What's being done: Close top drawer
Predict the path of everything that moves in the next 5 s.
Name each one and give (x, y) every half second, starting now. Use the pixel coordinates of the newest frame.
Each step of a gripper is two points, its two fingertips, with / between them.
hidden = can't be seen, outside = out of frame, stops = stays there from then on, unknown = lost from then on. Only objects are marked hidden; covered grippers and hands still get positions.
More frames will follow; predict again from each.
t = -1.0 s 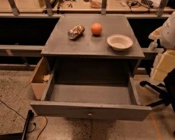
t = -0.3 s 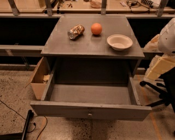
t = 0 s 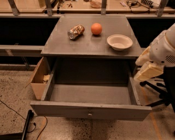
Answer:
robot gripper: (136, 63)/(134, 79) (126, 79)/(125, 83) (116, 92)/(115, 95) (114, 97)/(113, 99) (114, 103)/(113, 105) (114, 109)/(113, 112) (113, 113)/(112, 115) (111, 114)/(110, 117) (111, 112)/(110, 115) (112, 109)/(111, 112) (113, 106)/(112, 108)

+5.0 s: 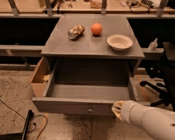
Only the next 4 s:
gray wooden drawer: (91, 88) (91, 87) (91, 85) (91, 82) (91, 79) (91, 76) (92, 73) (92, 71) (92, 71)
robot gripper: (113, 106)/(112, 108) (113, 104)/(112, 106) (112, 101)/(111, 103) (112, 97)/(111, 99) (112, 91)/(111, 94) (112, 86)/(111, 88) (111, 82)/(110, 84) (111, 79)/(110, 82) (111, 80)/(110, 82)

